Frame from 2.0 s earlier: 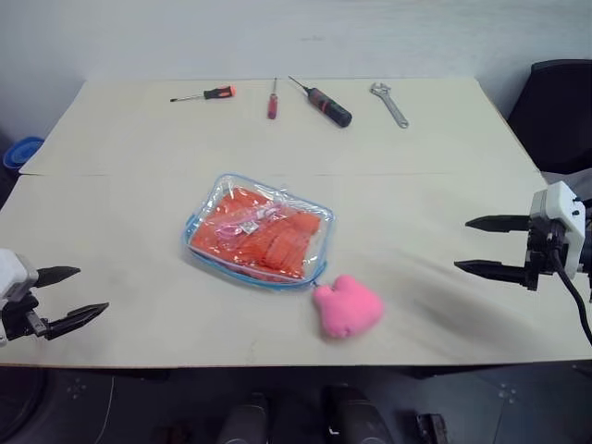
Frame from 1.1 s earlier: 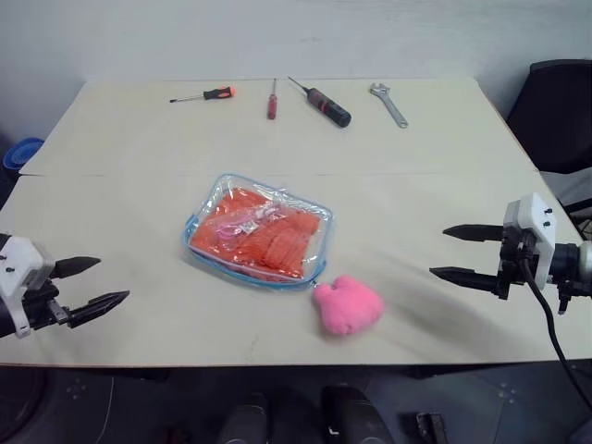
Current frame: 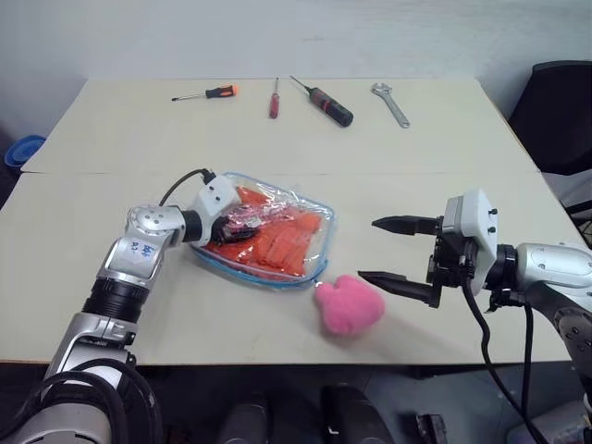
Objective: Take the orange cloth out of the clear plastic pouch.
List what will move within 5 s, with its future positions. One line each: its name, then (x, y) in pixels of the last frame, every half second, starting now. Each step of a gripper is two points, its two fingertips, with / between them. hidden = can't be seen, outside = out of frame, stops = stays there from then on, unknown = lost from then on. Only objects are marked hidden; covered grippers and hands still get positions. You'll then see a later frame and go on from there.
clear plastic pouch with blue trim: (260, 231) (260, 231) (260, 231) (260, 231) (263, 230) (280, 228) (300, 227) (295, 228) stops
orange cloth: (256, 232) (256, 232) (256, 232) (256, 232) (259, 231) (277, 229) (296, 228) stops
pink plush keychain: (349, 306) (349, 306) (349, 306) (349, 306) (349, 306) (350, 305) (343, 305) (321, 308) (312, 308) (325, 318) (339, 326)
pink strap in clear wrapper: (259, 216) (224, 176) (114, 223) (116, 235) (117, 238) (117, 238) (117, 238) (117, 238) (121, 238) (124, 239) (126, 240)
left gripper: (252, 228)/(258, 231) (213, 186)/(216, 190) (108, 235)/(112, 240) (111, 208)/(133, 236) (200, 230)/(203, 258) (238, 245)/(238, 255) (258, 248)/(261, 257) (244, 231)/(250, 249) (260, 244)/(263, 269) (291, 272)/(292, 296) (321, 300)/(319, 324)
right gripper: (372, 223)/(358, 273) (355, 225)/(345, 277) (340, 229)/(335, 280) (350, 235)/(344, 284) (364, 235)/(354, 284) (373, 240)/(360, 290) (367, 257)/(356, 298) (343, 293)/(336, 312) (334, 305)/(329, 319) (348, 311)/(344, 332) (359, 311)/(357, 342)

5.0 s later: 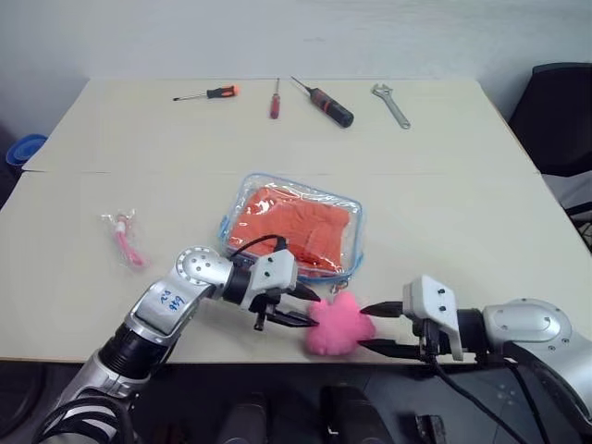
clear plastic pouch with blue trim: (295, 228) (295, 228) (295, 228) (291, 226) (296, 216) (318, 223) (326, 225) (326, 225) (326, 225) (340, 222) (339, 221)
orange cloth: (292, 230) (292, 230) (292, 230) (289, 227) (292, 218) (314, 224) (321, 227) (321, 227) (321, 227) (336, 225) (335, 224)
pink plush keychain: (339, 326) (340, 325) (339, 324) (324, 320) (276, 292) (205, 276) (212, 277) (223, 276) (223, 276) (238, 276) (239, 274)
left gripper: (321, 300)/(319, 324) (326, 311)/(324, 330) (325, 321)/(326, 332) (303, 314)/(303, 323) (254, 290)/(253, 298) (182, 271)/(181, 279) (192, 272)/(195, 288) (226, 199)/(232, 237) (291, 233)/(285, 266) (315, 225)/(317, 236) (317, 225)/(321, 231)
right gripper: (359, 311)/(357, 342) (354, 275)/(356, 316) (344, 245)/(349, 291) (343, 262)/(346, 266) (352, 246)/(353, 252) (379, 247)/(383, 252) (386, 244)/(388, 264) (383, 250)/(377, 299) (372, 265)/(360, 314) (367, 265)/(355, 303) (351, 255)/(344, 280)

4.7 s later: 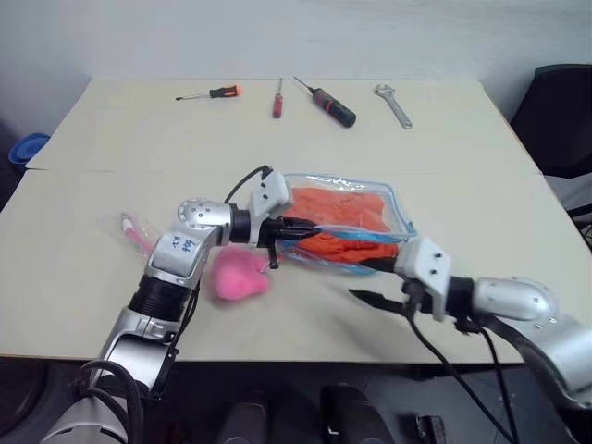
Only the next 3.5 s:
clear plastic pouch with blue trim: (341, 222) (337, 221) (333, 220) (328, 218) (333, 221) (335, 225) (317, 221) (305, 219)
orange cloth: (338, 225) (334, 224) (330, 222) (324, 219) (332, 228) (358, 266) (420, 275) (479, 210)
left gripper: (317, 224)/(322, 230) (316, 225)/(320, 232) (316, 226)/(320, 233) (317, 225)/(322, 232) (315, 218)/(319, 225) (303, 209)/(307, 214) (280, 214)/(283, 219) (270, 225)/(274, 229)
right gripper: (358, 263)/(349, 290) (346, 249)/(341, 273) (332, 238)/(331, 258) (314, 238)/(316, 251) (328, 252)/(331, 258) (371, 290)/(374, 297) (440, 298)/(443, 305) (475, 236)/(475, 242)

